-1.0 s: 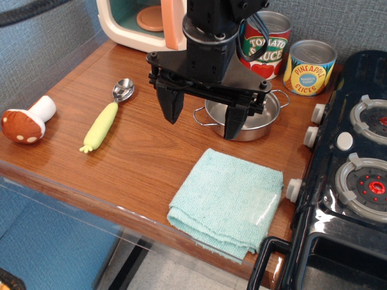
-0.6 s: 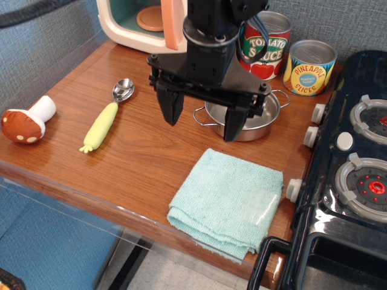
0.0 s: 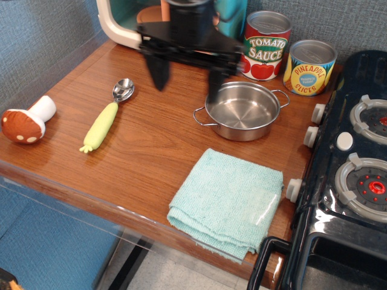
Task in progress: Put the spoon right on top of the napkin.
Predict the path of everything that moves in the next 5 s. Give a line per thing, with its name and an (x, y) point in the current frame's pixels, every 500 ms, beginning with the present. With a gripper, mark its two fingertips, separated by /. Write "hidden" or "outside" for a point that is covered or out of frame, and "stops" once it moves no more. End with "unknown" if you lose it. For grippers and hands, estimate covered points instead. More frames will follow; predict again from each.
spoon with yellow-green handle: (108, 116) (108, 116) (108, 116) (108, 116) (109, 117) (130, 105) (193, 131) (216, 151) (234, 167) (233, 179) (235, 193)
black robot gripper: (160, 90)/(212, 103) (112, 95)/(159, 100) (77, 107)/(121, 103) (95, 119)/(133, 121) (100, 116)/(123, 120) (122, 103)/(144, 106) (184, 127)/(207, 132) (207, 149)/(230, 155) (225, 164)/(248, 172) (221, 174)/(251, 184) (218, 185)/(259, 199)

